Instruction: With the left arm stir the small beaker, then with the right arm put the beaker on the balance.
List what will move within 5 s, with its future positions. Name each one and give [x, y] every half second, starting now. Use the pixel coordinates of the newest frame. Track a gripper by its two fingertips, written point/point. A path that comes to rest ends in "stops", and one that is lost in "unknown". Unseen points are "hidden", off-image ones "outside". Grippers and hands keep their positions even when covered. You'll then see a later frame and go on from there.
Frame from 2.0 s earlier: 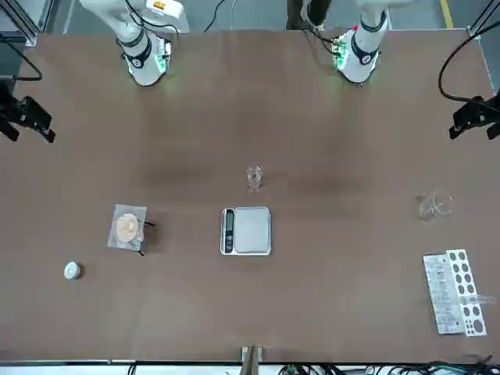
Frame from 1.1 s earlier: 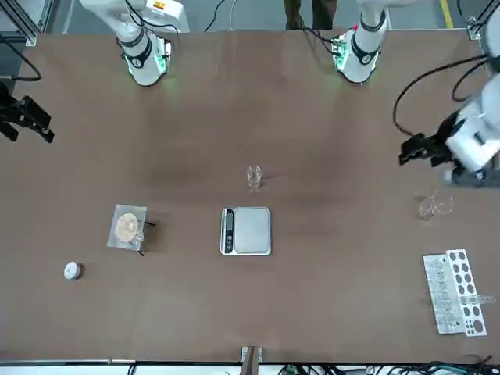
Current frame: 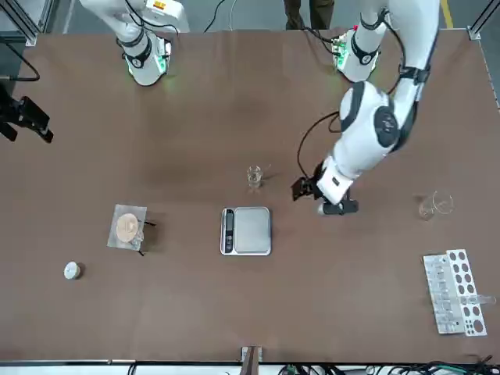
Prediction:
right gripper: [294, 199]/[313, 201] [276, 184]/[292, 186] [268, 178]/[284, 180] [261, 172]/[277, 175] [264, 170]/[274, 173] [264, 170]/[273, 173] [264, 170]/[270, 171] [264, 169]/[269, 171] stops

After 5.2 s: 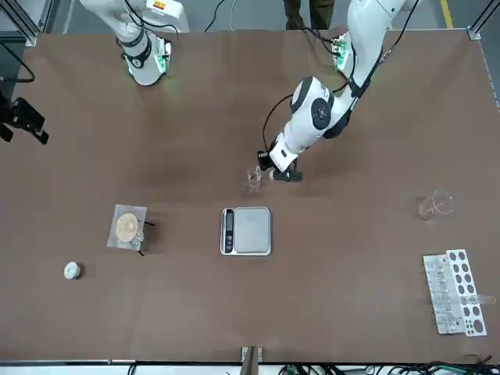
glass stirring rod: [260, 174] [260, 174] [259, 170] [258, 167] [257, 165] [255, 165] [254, 168] [253, 171] stops
left gripper: [45, 143]/[9, 141] [45, 143]/[9, 141] [47, 142]/[10, 140] [45, 141]/[9, 139] [44, 141]/[9, 138] [44, 140]/[9, 138] [48, 139]/[12, 136] [51, 138]/[15, 135] stops
right gripper: [262, 168]/[266, 170] [262, 169]/[266, 170] [262, 163]/[265, 165] [262, 160]/[265, 161] [259, 158]/[263, 159] [256, 155]/[259, 157] [254, 158]/[257, 160] [252, 162]/[255, 164] stops

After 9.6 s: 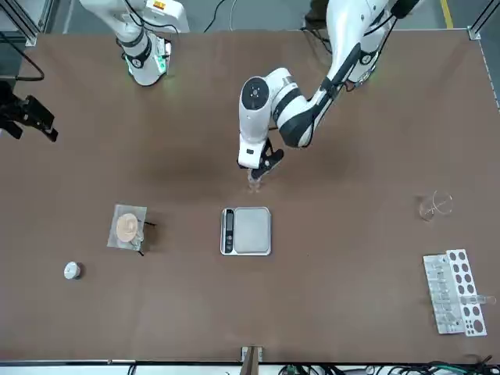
glass stirring rod: [252, 175] [252, 172] [252, 169] [255, 166] [300, 181] [373, 186] [428, 179] [456, 179] [455, 188] [453, 192] [450, 196]
left gripper: [55, 141]/[19, 138] [56, 141]/[20, 138] [56, 141]/[20, 138] [57, 141]/[21, 138] [63, 137]/[26, 142] [90, 127]/[57, 148] [121, 131]/[94, 162] [158, 143]/[138, 178] [196, 152]/[179, 186] [216, 151]/[202, 184] [220, 144]/[210, 177]
right gripper: [250, 166]/[253, 168] [250, 163]/[253, 165] [250, 160]/[253, 161] [254, 157]/[257, 159] [303, 171]/[306, 174] [380, 175]/[382, 179] [436, 167]/[437, 170] [465, 168]/[466, 171] [464, 177]/[466, 181] [463, 181]/[465, 185] [460, 186]/[461, 189]

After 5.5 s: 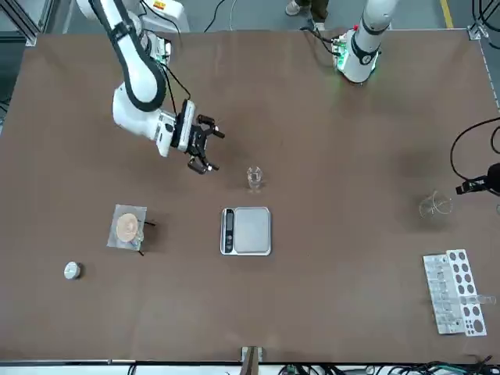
glass stirring rod: [446, 199] [443, 202] [440, 204] [438, 205] [437, 205] [438, 205] [439, 205] stops
left gripper: [224, 137]/[218, 169] [227, 146]/[220, 176] [228, 155]/[221, 185] [231, 163]/[223, 192] [237, 162]/[230, 191] [242, 159]/[235, 187] [246, 157]/[239, 185] [247, 159]/[242, 187] [249, 159]/[245, 187] [251, 159]/[248, 187] [253, 161]/[251, 187]
right gripper: [456, 190]/[458, 193] [454, 193]/[454, 196] [451, 196]/[452, 199] [448, 198]/[449, 201] [447, 198]/[448, 201] [448, 198]/[449, 201] [449, 197]/[451, 201] [453, 195]/[454, 198] [462, 188]/[466, 191] [472, 181]/[479, 183] [474, 172]/[487, 173]

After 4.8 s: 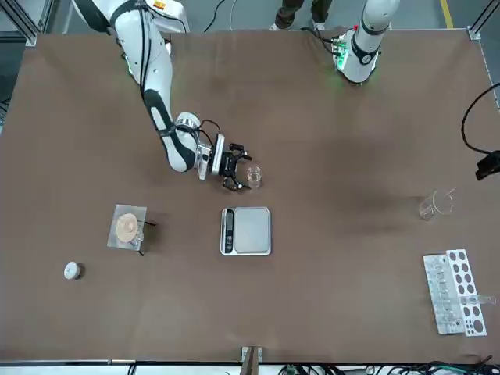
small glass beaker: [255, 179] [255, 179] [255, 179] [255, 179] [252, 186] [248, 194] [245, 202] [246, 213] [248, 220] stops
left gripper: [252, 159]/[250, 187] [254, 162]/[252, 187] [257, 165]/[254, 187] [259, 168]/[256, 187] [256, 174]/[252, 195] [251, 182]/[247, 203] [248, 191]/[244, 212] [252, 201]/[247, 222] [253, 208]/[247, 230] [254, 208]/[245, 234] [254, 207]/[244, 236]
right gripper: [477, 177]/[486, 178] [470, 165]/[488, 165] [463, 154]/[491, 153] [455, 142]/[493, 140] [455, 141]/[492, 139] [448, 143]/[485, 142] [443, 146]/[480, 146] [444, 155]/[480, 155] [443, 161]/[480, 161] stops

